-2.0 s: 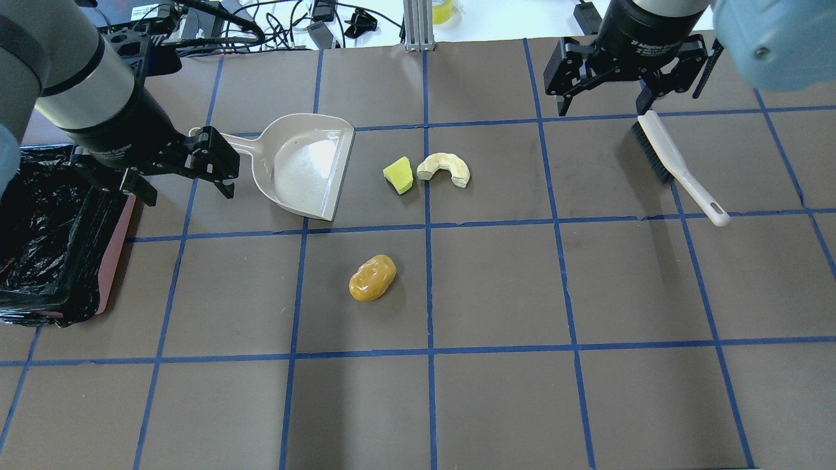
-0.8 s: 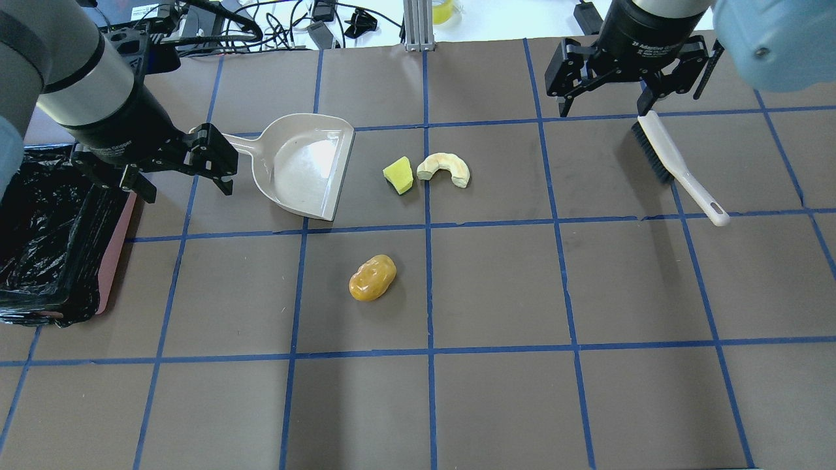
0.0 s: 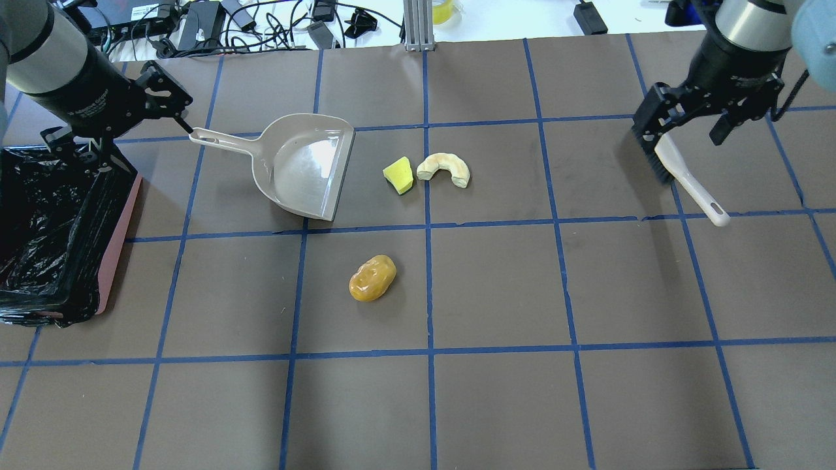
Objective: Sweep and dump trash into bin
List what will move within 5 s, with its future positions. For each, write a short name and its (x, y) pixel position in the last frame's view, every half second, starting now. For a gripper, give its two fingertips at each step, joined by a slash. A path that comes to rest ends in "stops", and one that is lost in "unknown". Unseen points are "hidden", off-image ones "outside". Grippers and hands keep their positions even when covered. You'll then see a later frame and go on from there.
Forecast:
white brush with black bristles: (675, 163) (675, 163) (675, 163) (674, 164) (667, 166) (661, 166) (661, 162) (640, 164) (576, 175) (509, 184) (449, 176)
yellow and green sponge piece: (398, 175) (398, 175) (398, 175) (398, 175) (398, 175) (398, 175) (398, 175) (398, 175) (398, 175) (398, 175) (372, 176)
pale curved food piece: (443, 168) (443, 168) (443, 168) (443, 168) (443, 168) (443, 168) (443, 168) (443, 168) (443, 168) (443, 168) (398, 163)
robot's left gripper: (132, 172)/(188, 132) (160, 165)/(201, 122) (180, 153)/(202, 110) (209, 152)/(220, 113) (224, 161)/(234, 124) (229, 158)/(237, 131) (232, 145)/(236, 131) (225, 140)/(229, 127) (243, 148)/(248, 135) stops
robot's right gripper: (646, 148)/(710, 141) (696, 192)/(740, 175) (683, 208)/(720, 191) (682, 210)/(716, 194) (688, 209)/(708, 199) (692, 207)/(703, 202) (697, 203)/(710, 200) (653, 206)/(667, 203) (579, 217)/(594, 217) (503, 228)/(517, 229) (425, 219)/(439, 221)

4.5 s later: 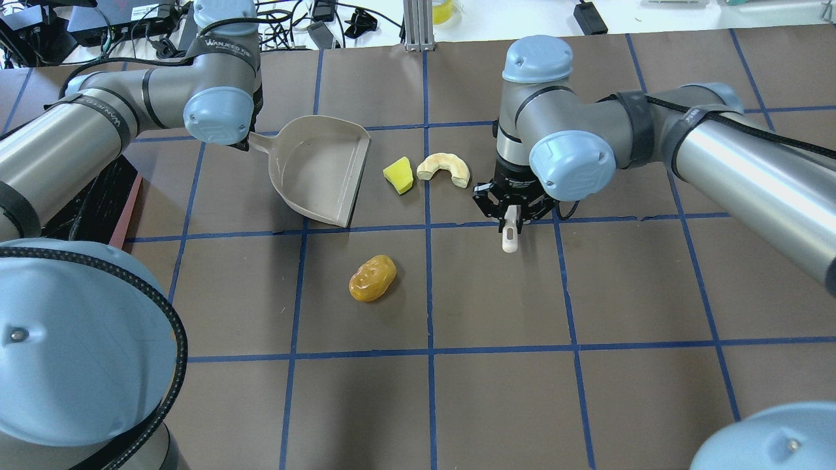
beige dustpan: (308, 167) (307, 167) (306, 167) (306, 167) (304, 168) (293, 176) (276, 212) (277, 252) (284, 261) stops
white brush with black bristles: (509, 184) (449, 176) (389, 168) (367, 162) (396, 167) (434, 192) (438, 248) (409, 296) (378, 304) (342, 285) (335, 277)
yellow and green sponge piece: (398, 175) (372, 176) (345, 177) (330, 177) (329, 177) (319, 185) (304, 218) (307, 255) (311, 265) (294, 257) (281, 253)
pale curved food piece: (443, 168) (398, 163) (354, 157) (328, 155) (323, 156) (316, 163) (300, 197) (301, 232) (304, 243) (297, 237) (289, 233)
orange-brown potato: (372, 278) (372, 278) (372, 278) (372, 278) (372, 278) (372, 278) (372, 278) (372, 278) hidden hidden (305, 260)
robot's left gripper: (244, 150)/(249, 137) (241, 149)/(247, 136) (241, 149)/(246, 135) (241, 149)/(246, 135) (241, 149)/(246, 135) (227, 157)/(233, 144) (204, 194)/(211, 180) (205, 245)/(211, 229) (212, 259)/(217, 243) stops
robot's right gripper: (503, 228)/(517, 229) (425, 219)/(439, 221) (360, 207)/(374, 210) (345, 197)/(358, 200) (388, 204)/(402, 206) (434, 234)/(449, 236) (416, 281)/(430, 287) (371, 328)/(384, 337) (343, 338)/(357, 345) (321, 318)/(336, 321) (316, 314)/(332, 316)

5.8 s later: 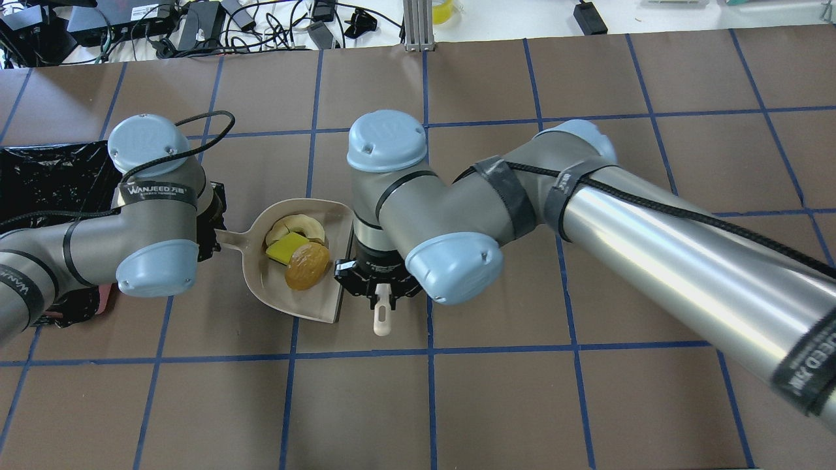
beige dustpan: (287, 259) (267, 207) (187, 180) (82, 175) (23, 180) (3, 178) (3, 169) (4, 129) (2, 112) (1, 91) (2, 79)
white brush with black bristles: (378, 265) (497, 207) (627, 166) (686, 150) (690, 150) (685, 155) (678, 159) stops
yellow and green sponge piece: (286, 248) (267, 197) (187, 170) (77, 163) hidden hidden (5, 164) (39, 232) (26, 244) stops
pale curved food piece: (295, 230) (280, 179) (203, 150) (96, 143) (29, 148) (7, 146) (9, 143) (41, 193) hidden hidden hidden
orange-brown potato: (308, 266) (290, 213) (210, 186) (96, 182) (26, 186) (3, 184) (5, 188) (29, 279) stops
robot's left gripper: (217, 248)/(222, 232) (194, 197)/(200, 181) (105, 177)/(112, 160) outside outside outside outside outside outside outside outside
robot's right gripper: (376, 305)/(392, 305) (495, 262)/(513, 262) (638, 212)/(656, 211) (710, 192)/(726, 191) (702, 192)/(717, 191) (695, 197)/(710, 197) (691, 201)/(705, 200) (688, 203)/(702, 202) (679, 198)/(713, 196) (708, 160)/(764, 154) (779, 98)/outside

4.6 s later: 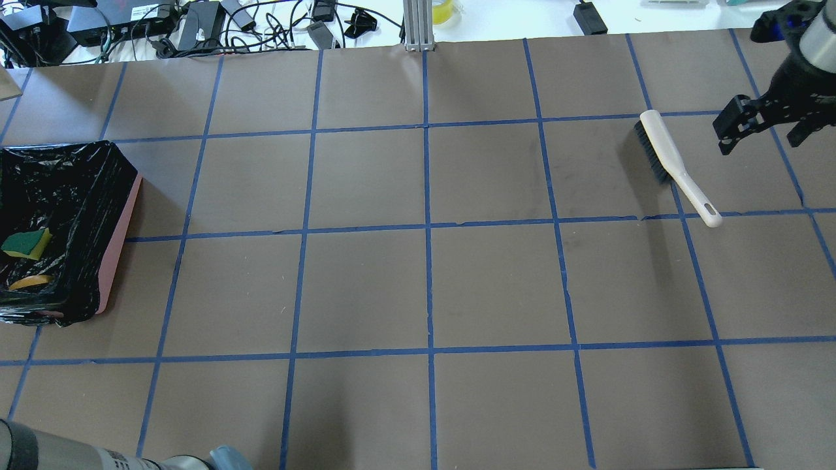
beige dustpan: (1, 85) (3, 79) (7, 81) (40, 91) (109, 96) (182, 103) (245, 119) (284, 135) (296, 142) (300, 150) (301, 160)
robot's left gripper: outside outside outside outside (9, 44)/(21, 26) (100, 75)/(107, 57) (176, 105)/(181, 89) (214, 124)/(219, 109) (227, 129)/(231, 114) (240, 142)/(244, 128) (247, 156)/(253, 143)
robot's right gripper: (724, 149)/(787, 143) (786, 72)/outside (728, 50)/(811, 54) (630, 69)/(711, 78) (602, 92)/(679, 102) (596, 79)/(668, 88) (589, 92)/(661, 99) (581, 105)/(653, 109) (565, 108)/(635, 113) (572, 110)/(644, 113) (572, 111)/(644, 114)

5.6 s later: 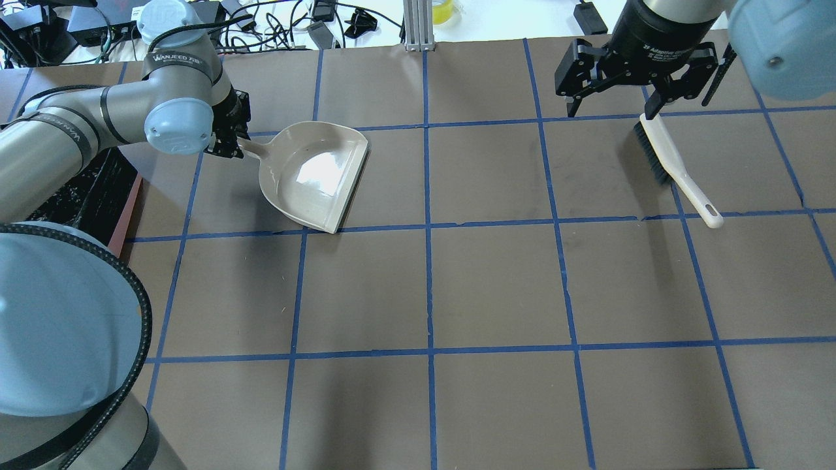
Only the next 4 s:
robot's left gripper: (240, 157)/(246, 144) (239, 154)/(243, 140) (239, 155)/(243, 142) (233, 152)/(237, 136) (228, 140)/(233, 120) (204, 112)/(223, 89) (184, 101)/(222, 80) (198, 126)/(245, 102) (211, 133)/(262, 115)

